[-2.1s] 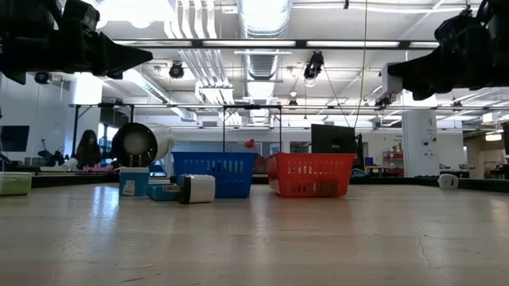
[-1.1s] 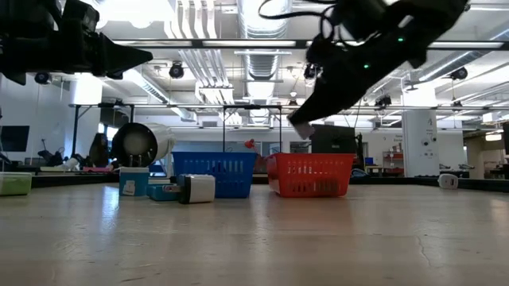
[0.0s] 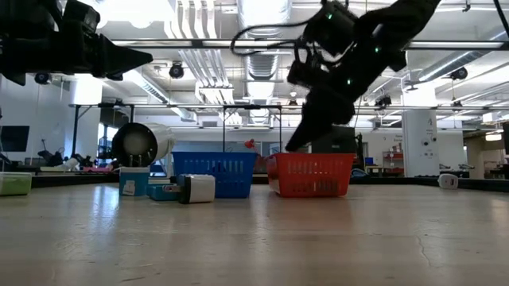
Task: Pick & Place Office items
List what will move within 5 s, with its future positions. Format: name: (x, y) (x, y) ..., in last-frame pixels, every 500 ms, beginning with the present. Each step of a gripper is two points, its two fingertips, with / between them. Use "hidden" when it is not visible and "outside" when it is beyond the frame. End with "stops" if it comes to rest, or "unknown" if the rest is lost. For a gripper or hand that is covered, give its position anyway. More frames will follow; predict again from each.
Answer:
robot's left gripper: (151, 57)/(151, 57) (151, 59)/(151, 59) (151, 59)/(151, 58) (151, 59)/(151, 58) (151, 59)/(151, 58) (151, 58)/(151, 57) (151, 58)/(151, 57) (151, 57)/(151, 57) (150, 42)/(150, 41) (151, 48)/(151, 48) (153, 53)/(153, 52)
robot's right gripper: (288, 150)/(289, 148) (312, 60)/(311, 64) (380, 23)/(379, 24) (398, 24)/(398, 24) (405, 41)/(405, 41) (401, 51)/(401, 51) (399, 58)/(399, 58) (398, 58)/(398, 58) (398, 58)/(398, 58) (386, 83)/(386, 83) (347, 93)/(347, 93)

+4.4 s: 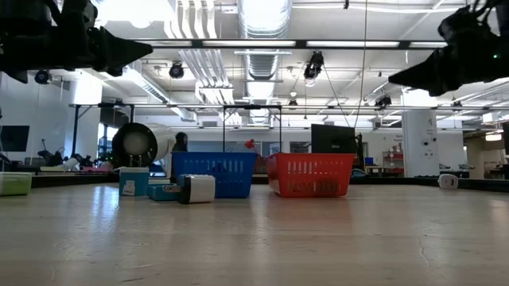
small dark stapler: (301, 185) (301, 185) (301, 185) (301, 185) (301, 185) (301, 185) (301, 185) (299, 184) (295, 150) (304, 108) (322, 60)
robot's left gripper: (151, 48)/(151, 48) (152, 51)/(152, 51) (156, 61)/(155, 61) (156, 73)/(155, 73) (154, 85)/(154, 85) (153, 93)/(153, 93) (153, 93)/(153, 93) (153, 93)/(153, 93) (153, 91)/(153, 90) (155, 80)/(155, 80) (156, 67)/(156, 66)
robot's right gripper: (390, 79)/(390, 79) (359, 94)/(359, 94) (315, 100)/(315, 100) (312, 146)/(309, 146) (300, 157)/(284, 156) (298, 171)/(281, 169) (308, 182)/(289, 181) (304, 187)/(293, 186) (299, 164)/(294, 164) (295, 67)/(289, 70) (323, 29)/(317, 33)

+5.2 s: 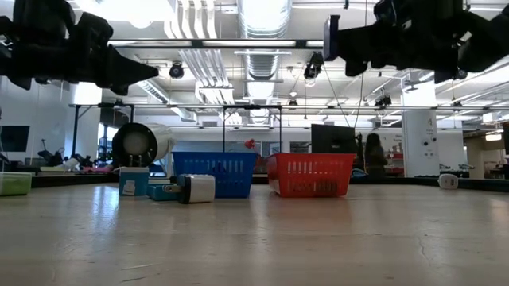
small dark stapler: (331, 38) (316, 50) (286, 54) (276, 34) (270, 14) (270, 11) (270, 11) (270, 13) (265, 10) (262, 7) hidden
robot's left gripper: (157, 72)/(157, 71) (159, 67)/(158, 67) (193, 44)/(189, 51) (240, 10)/(238, 44) outside/(268, 24) outside/(277, 38) outside/(277, 36) outside/(278, 32) outside/(278, 28) outside (179, 18)/(177, 18)
robot's right gripper: (330, 38)/(324, 43) (320, 52)/(315, 58) (287, 53)/(282, 62) (271, 18)/(265, 28) (271, 5)/(265, 16) (272, 2)/(265, 13) (272, 3)/(265, 14) (271, 7)/(265, 18) (273, 9)/(263, 27) (289, 31)/(283, 43) (342, 59)/(340, 63)

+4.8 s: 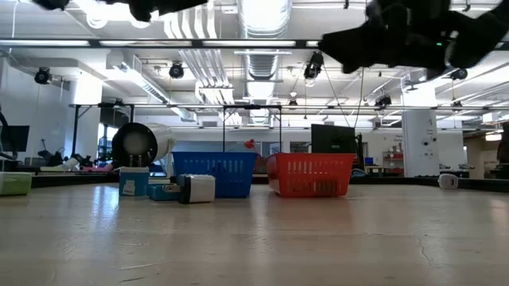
small dark stapler: hidden (134, 8) (118, 16) (123, 40) (127, 39) (163, 65) (219, 109) (236, 153) (229, 186) stops
robot's left gripper: outside (157, 17)/(148, 7) (139, 27)/(124, 14) (143, 50)/(130, 40) (144, 52)/(130, 42) (164, 57)/(159, 45) (226, 124)/(221, 115) (242, 172)/(236, 168) (244, 154)/(235, 148) (225, 59)/(194, 45) (187, 49)/(179, 41)
robot's right gripper: (320, 38)/(315, 44) (360, 63)/(359, 64) (368, 70)/(368, 70) stops

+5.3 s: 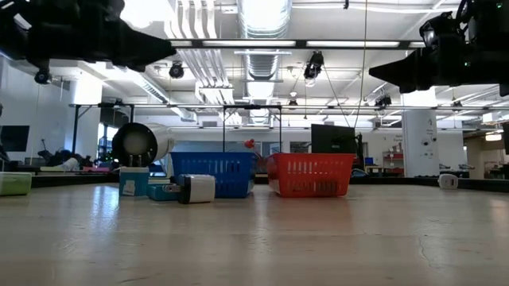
teal charger: (134, 180) (134, 180) (134, 180) (134, 180) (134, 180) (134, 180) (134, 180) (135, 178) (147, 149) (175, 59) (197, 17)
robot's left gripper: (175, 49)/(170, 45) (164, 52)/(164, 52) (162, 65)/(162, 65) (153, 88)/(153, 88) (153, 117)/(149, 112) (142, 152)/(121, 143) (140, 181)/(119, 175) (142, 189)/(124, 185) (152, 166)/(141, 163) (183, 60)/(174, 52) (197, 21)/(192, 9)
robot's right gripper: (369, 72)/(369, 72) (369, 72)/(369, 72) (369, 73)/(369, 73) (369, 73)/(369, 73) (369, 73)/(369, 73) (369, 73)/(369, 73) (369, 74)/(369, 74) (369, 75)/(369, 75) (369, 75)/(369, 75) (372, 68)/(372, 68) (360, 30)/(354, 29)

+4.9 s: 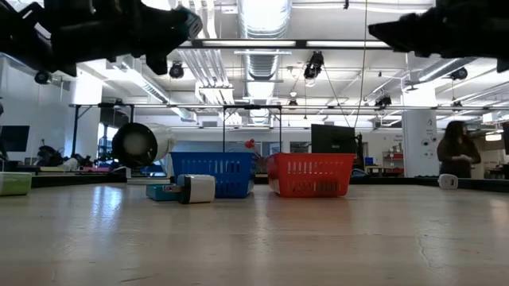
teal charger: (185, 23) (229, 1) (247, 2) (263, 3) (278, 5) (281, 6) (296, 2) hidden (376, 17) (381, 43) (380, 58)
robot's left gripper: (192, 27)/(186, 16) outside (271, 2)/outside (282, 5)/outside (287, 10)/outside (288, 14)/outside (280, 19)/outside (194, 2)/outside (148, 22)/(148, 21) (156, 52)/(155, 51) (157, 55)/(157, 55)
robot's right gripper: (374, 30)/(368, 31) (310, 19)/(310, 14) (279, 24)/(284, 15) (280, 12)/(287, 2) (280, 13)/(287, 5) (281, 16)/(285, 10) (302, 4)/outside outside (389, 6)/(382, 13) (388, 37)/(382, 43) (386, 54)/(380, 60)

